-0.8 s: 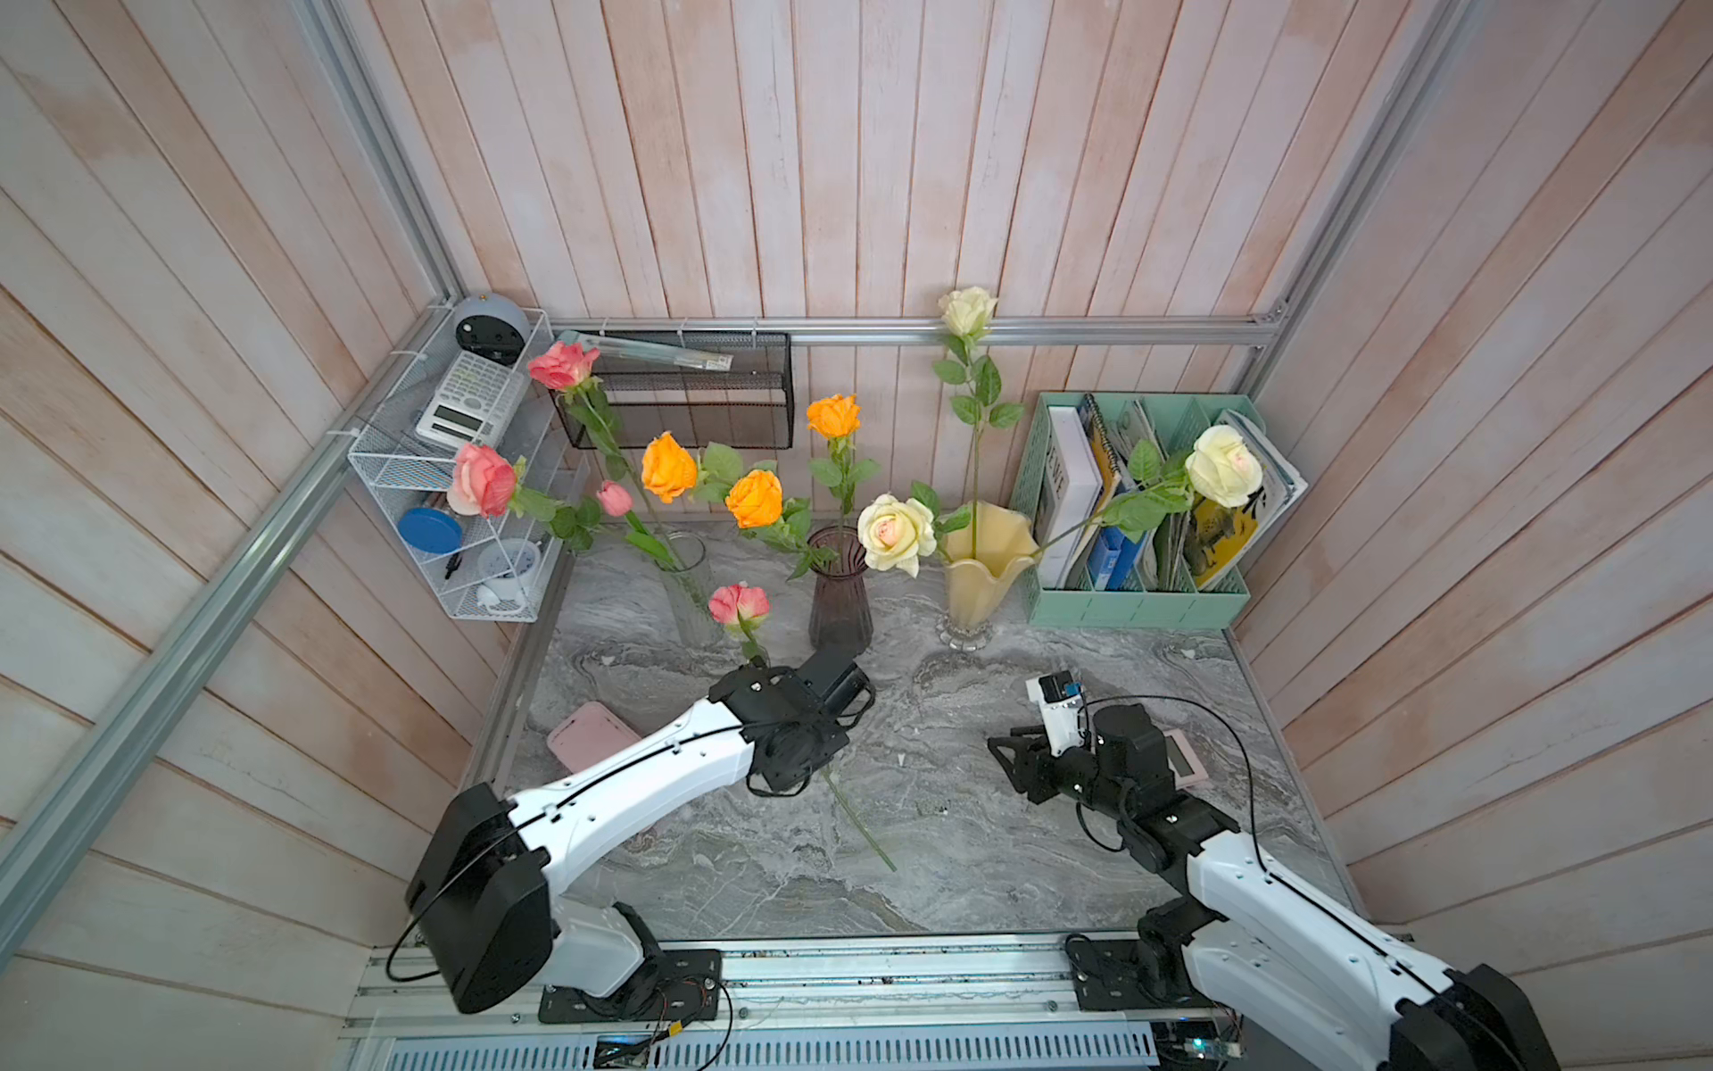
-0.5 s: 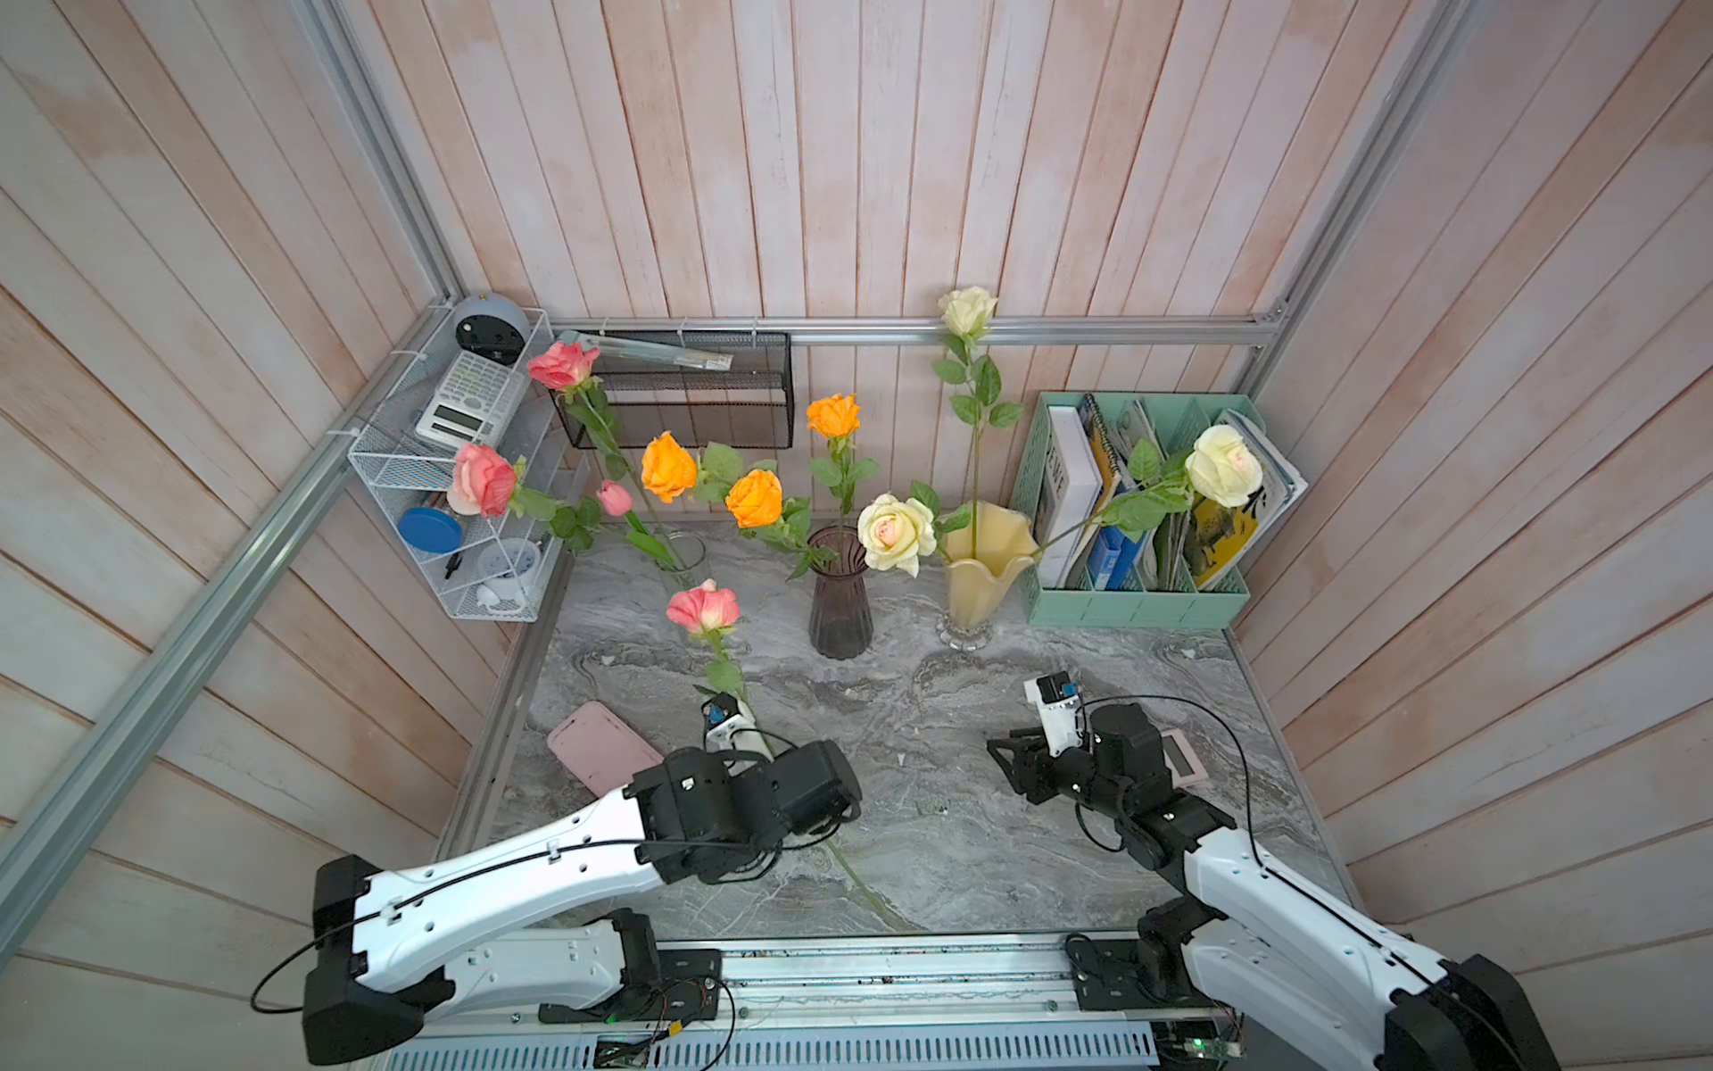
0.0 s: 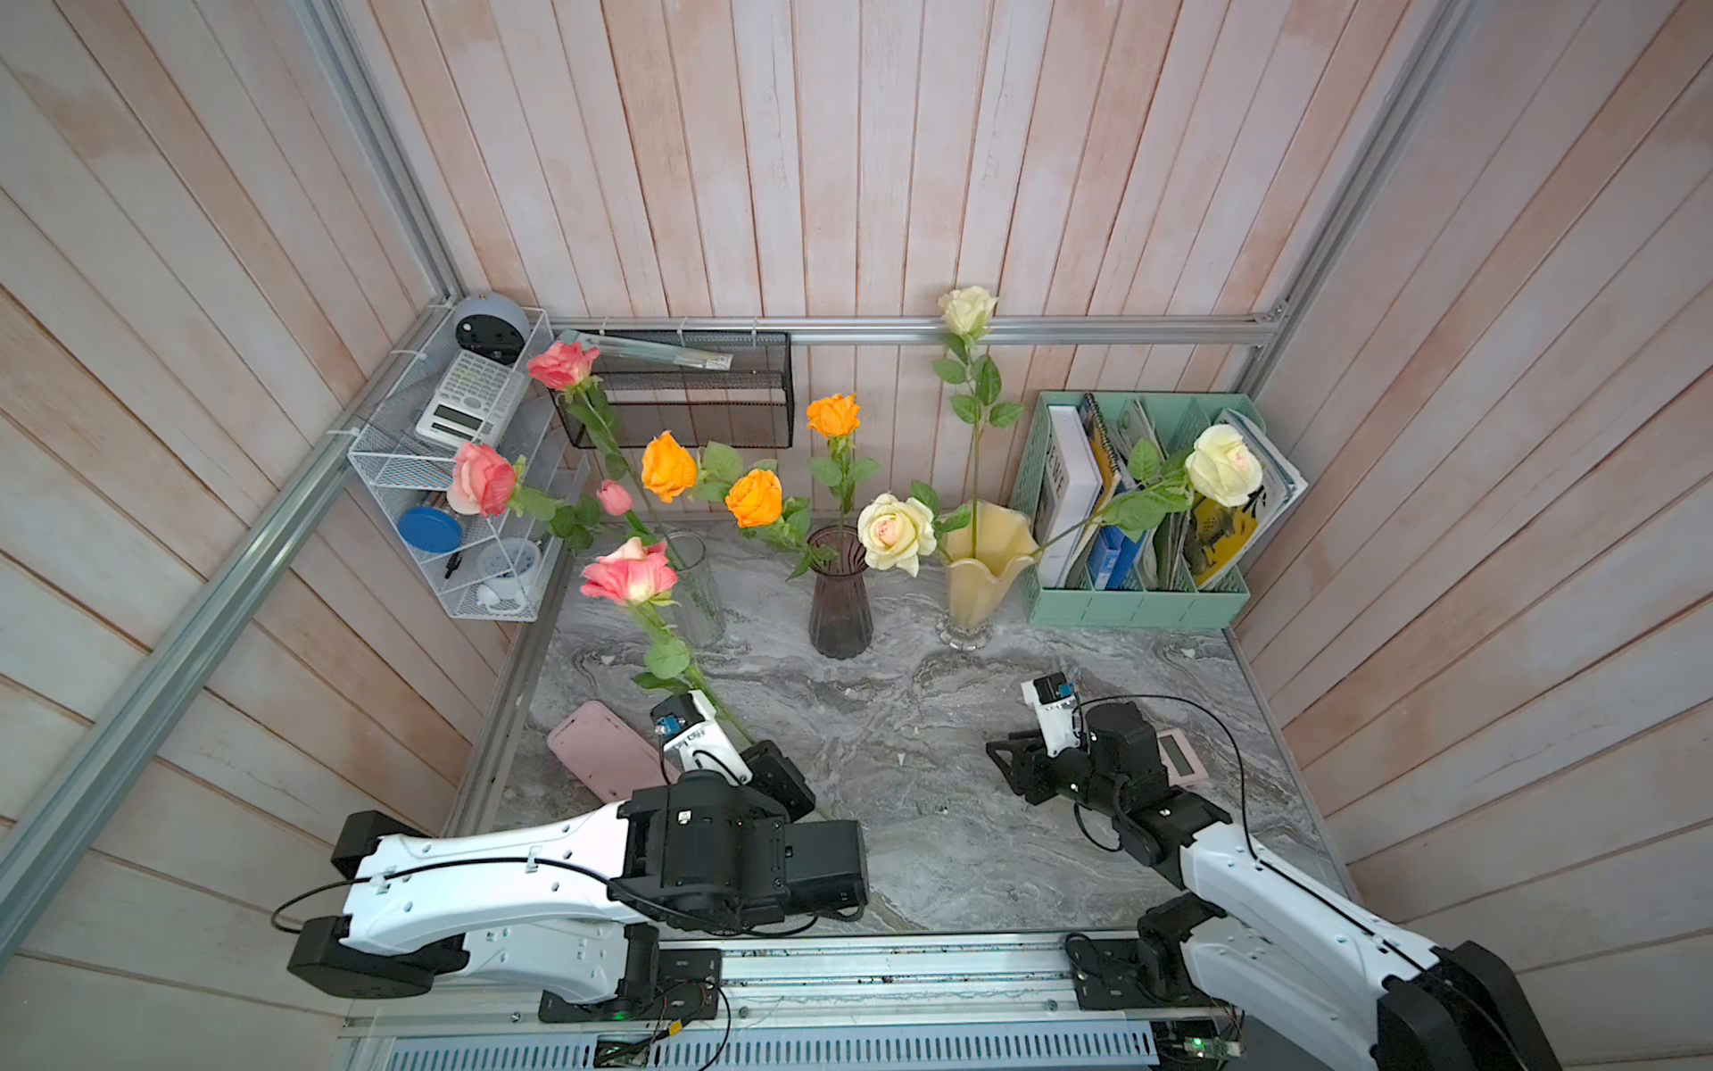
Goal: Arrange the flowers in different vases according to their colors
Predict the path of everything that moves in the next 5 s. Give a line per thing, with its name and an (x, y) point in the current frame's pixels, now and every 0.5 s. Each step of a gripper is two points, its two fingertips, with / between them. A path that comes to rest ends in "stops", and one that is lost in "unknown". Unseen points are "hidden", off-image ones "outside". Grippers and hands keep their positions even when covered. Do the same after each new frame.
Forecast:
pink rose with long stem: (712, 704) (606, 592) (514, 455) (539, 425) (557, 418) (564, 444) (573, 469) (590, 484) (604, 502) (631, 526) (645, 544)
robot's left gripper: (760, 751)/(764, 748) (691, 635)/(695, 633) (575, 530)/(580, 528) (571, 478)/(575, 476) (604, 498)/(608, 496) (598, 505)/(602, 503) (609, 506)/(613, 504) (624, 514)/(627, 512) (630, 520)/(637, 516) (636, 530)/(655, 521) (624, 533)/(656, 516)

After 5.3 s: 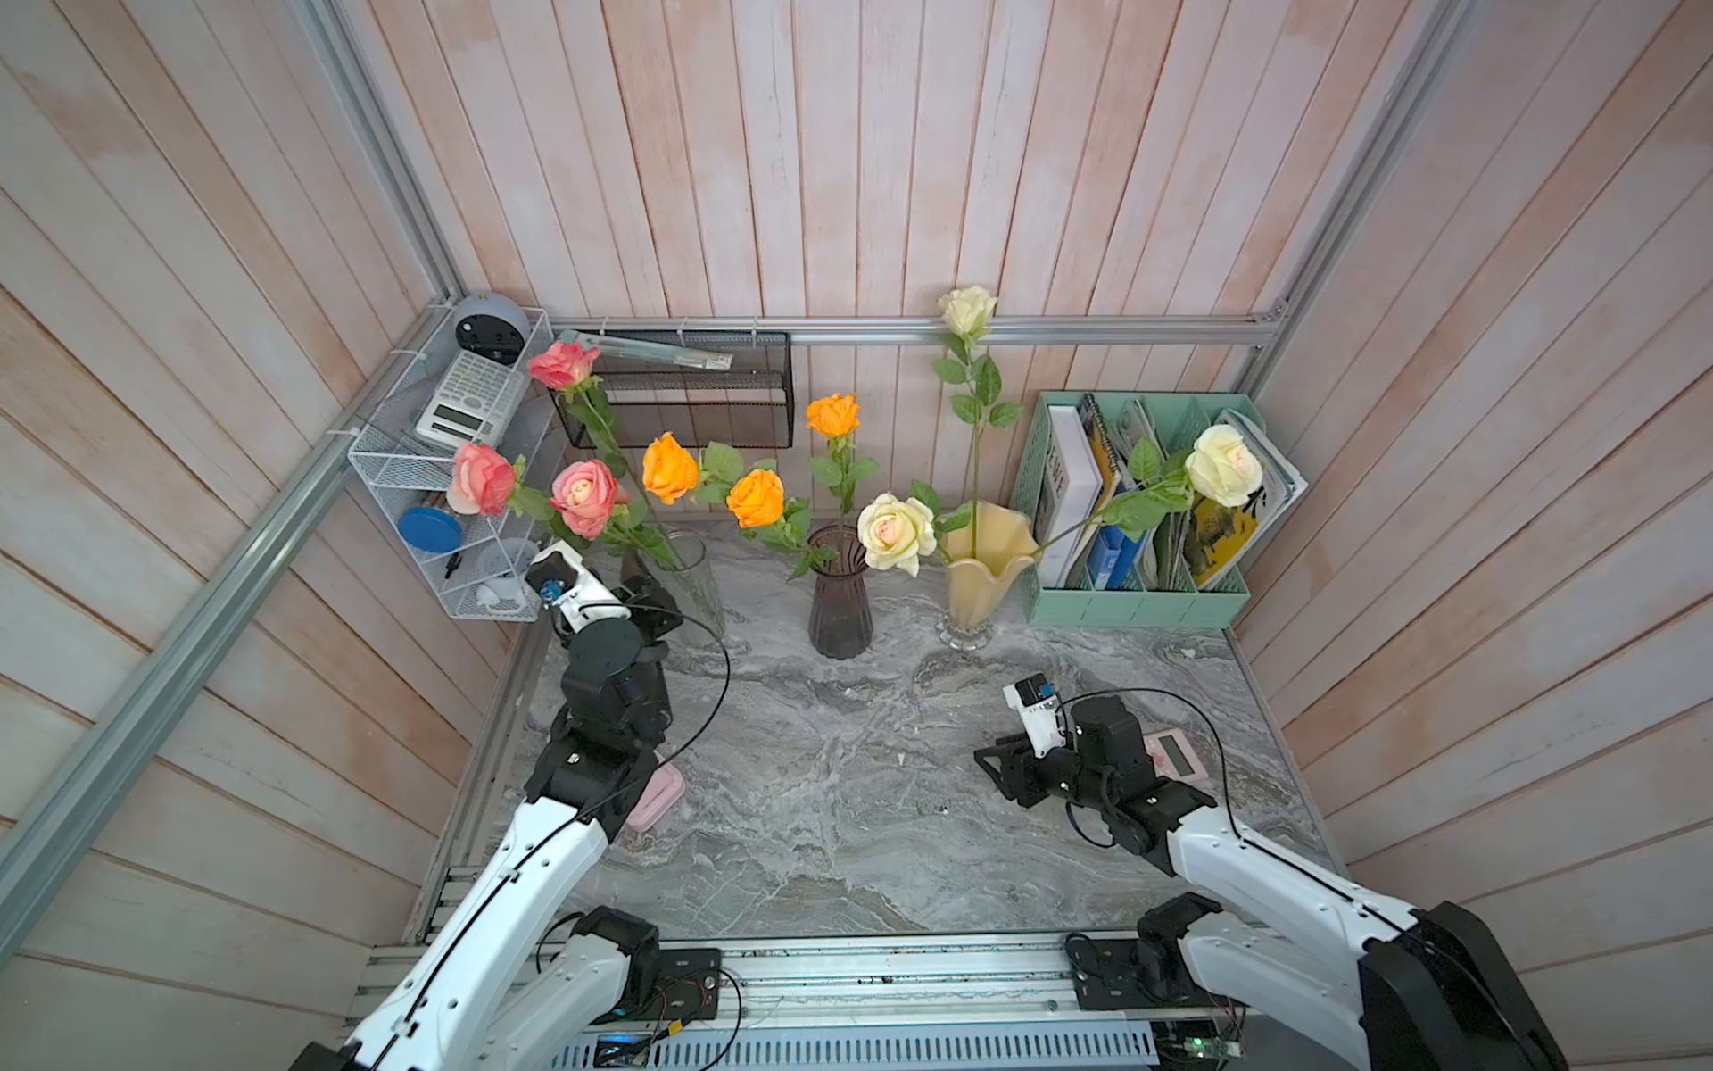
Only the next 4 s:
robot's left gripper: (595, 571)/(632, 550) (583, 637)/(662, 615) (588, 680)/(664, 657) (610, 671)/(682, 660) (620, 665)/(688, 655) (612, 660)/(679, 645) stops
robot's right gripper: (975, 755)/(997, 744) (1020, 701)/(1072, 687) (1100, 672)/(1175, 683) (1101, 673)/(1171, 685) (1089, 646)/(1156, 658) stops

